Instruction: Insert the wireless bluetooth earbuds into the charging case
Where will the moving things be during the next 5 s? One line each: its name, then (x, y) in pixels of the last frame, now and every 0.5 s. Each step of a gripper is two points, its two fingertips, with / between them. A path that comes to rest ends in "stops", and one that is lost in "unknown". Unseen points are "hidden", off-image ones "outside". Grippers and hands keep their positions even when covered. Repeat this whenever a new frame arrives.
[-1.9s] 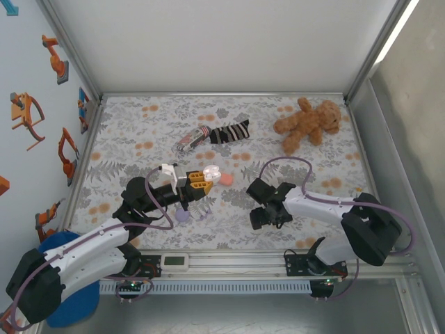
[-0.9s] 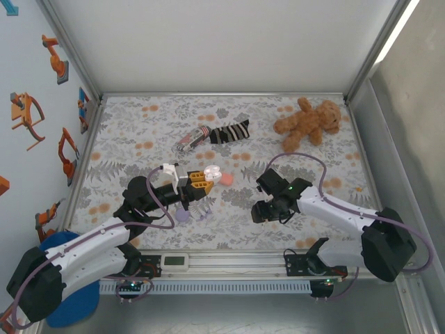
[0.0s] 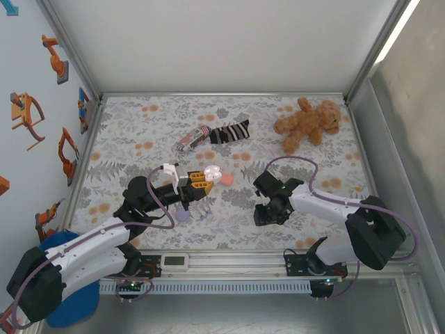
white round charging case: (212, 174) (212, 174) (212, 174) (212, 174) (212, 173) (213, 171) (215, 167) (218, 164) (219, 162) stops
robot's left gripper: (210, 179)/(212, 184) (210, 179)/(212, 184) (210, 179)/(212, 184) (210, 179)/(212, 184) (210, 179)/(212, 183) (209, 177)/(211, 182) (213, 172)/(214, 176) (217, 169)/(218, 173) stops
robot's right gripper: (259, 223)/(266, 222) (259, 223)/(266, 223) (261, 223)/(266, 223) (261, 223)/(265, 222) (255, 207)/(260, 206) (244, 173)/(248, 172) (238, 158)/(243, 157) (235, 153)/(239, 151) (226, 152)/(230, 149) (222, 151)/(226, 149) (222, 154)/(226, 152)

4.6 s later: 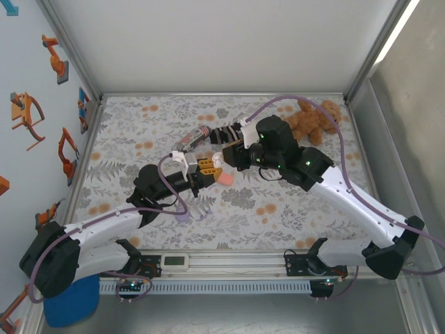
robot's right gripper: (222, 152)/(226, 149) (222, 154)/(226, 152) (221, 157)/(225, 155) (219, 159)/(226, 155) (218, 155)/(230, 148) (222, 152)/(242, 141) (235, 145)/(257, 136) (234, 150)/(251, 142) (229, 156)/(240, 146) (222, 164)/(231, 153) (215, 170)/(223, 160)

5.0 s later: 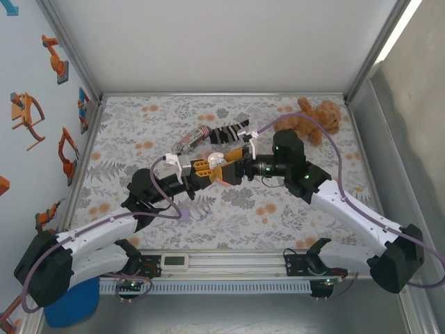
white round charging case: (216, 161) (216, 161) (216, 161) (216, 161) (216, 162) (216, 164) (216, 165) (216, 168) (217, 171) (218, 173) (222, 169)
robot's left gripper: (215, 167)/(217, 172) (215, 167)/(217, 172) (215, 167)/(217, 171) (215, 167)/(217, 171) (216, 167)/(217, 172) (216, 168)/(217, 172) (214, 168)/(215, 173) (214, 171)/(215, 175) (215, 174)/(216, 179) stops
robot's right gripper: (215, 170)/(223, 159) (212, 170)/(220, 159) (212, 168)/(218, 158) (212, 168)/(218, 158) (214, 167)/(219, 155) (215, 167)/(221, 155) (221, 169)/(226, 152) (228, 180)/(228, 161) (224, 183)/(223, 168) (219, 178)/(218, 170) (219, 177)/(219, 172)

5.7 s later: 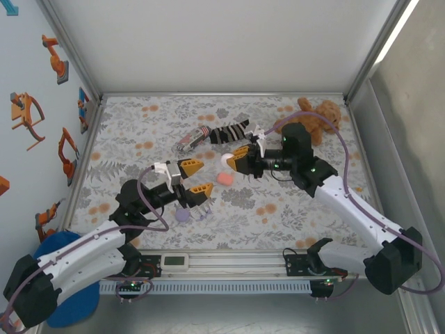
white round charging case: (228, 161) (241, 164) (247, 171) (245, 177) (244, 178) (245, 179) (245, 179) hidden hidden (245, 179) (245, 179)
robot's left gripper: (203, 165)/(211, 185) (189, 164)/(205, 185) (187, 165)/(204, 185) (186, 165)/(203, 184) (186, 165)/(203, 184) (185, 164)/(203, 183) (180, 164)/(200, 179) (159, 162)/(181, 166) (138, 168)/(160, 166) (132, 173)/(154, 169) (131, 173)/(153, 168)
robot's right gripper: (228, 161)/(230, 158) (241, 162)/(243, 162) (245, 169)/(248, 170) (243, 175)/(246, 176) (242, 175)/(246, 177) (246, 173)/(251, 175) (250, 168)/(257, 169) (225, 192)/(236, 186) (189, 210)/(202, 200) (179, 222)/(191, 211) (178, 222)/(189, 211)

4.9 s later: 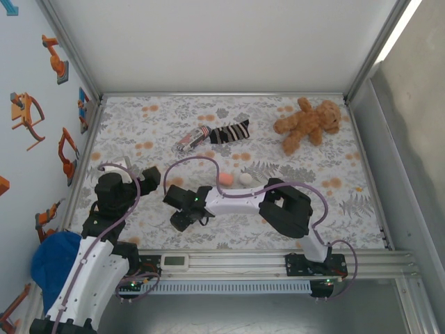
robot's left gripper: (131, 173)/(154, 169) (130, 172)/(153, 168) (131, 173)/(154, 168) (144, 169)/(164, 167) (169, 165)/(181, 168) (193, 169)/(201, 177) (210, 174)/(216, 180) (218, 177)/(221, 181) (220, 177)/(221, 179) (221, 177)/(222, 178) (213, 172)/(214, 174)
robot's right gripper: (178, 223)/(189, 212) (179, 221)/(188, 211) (187, 217)/(194, 208) (206, 184)/(214, 175) (217, 179)/(223, 167) (220, 182)/(224, 169) (221, 182)/(225, 169) (221, 182)/(225, 169) (221, 182)/(225, 169) (221, 183)/(228, 164) (225, 179)/(237, 154)

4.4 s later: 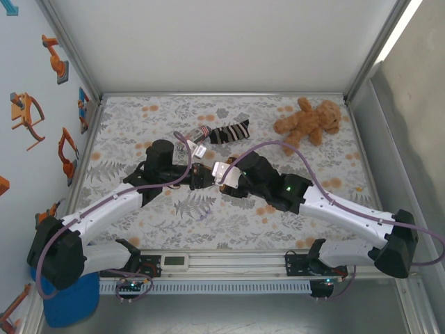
purple round charging case: hidden hidden (207, 166) (206, 166) (206, 166) (206, 166) (206, 167) (207, 167) (207, 168) (204, 169) (198, 171)
robot's left gripper: (220, 177)/(222, 178) (216, 172)/(217, 174) (205, 170)/(207, 174) (204, 169)/(205, 173) (203, 169)/(205, 173) (204, 169)/(206, 174) (205, 171)/(206, 175) (205, 172)/(206, 177) (205, 172)/(207, 177) (205, 174)/(207, 178) (195, 175)/(197, 180)
robot's right gripper: (221, 182)/(227, 166) (224, 180)/(235, 156) (222, 181)/(231, 157) (216, 173)/(225, 152) (212, 169)/(221, 151) (211, 164)/(220, 146) (210, 159)/(221, 141) (211, 159)/(222, 142) (209, 159)/(220, 143) (210, 157)/(222, 141) (220, 159)/(231, 151)

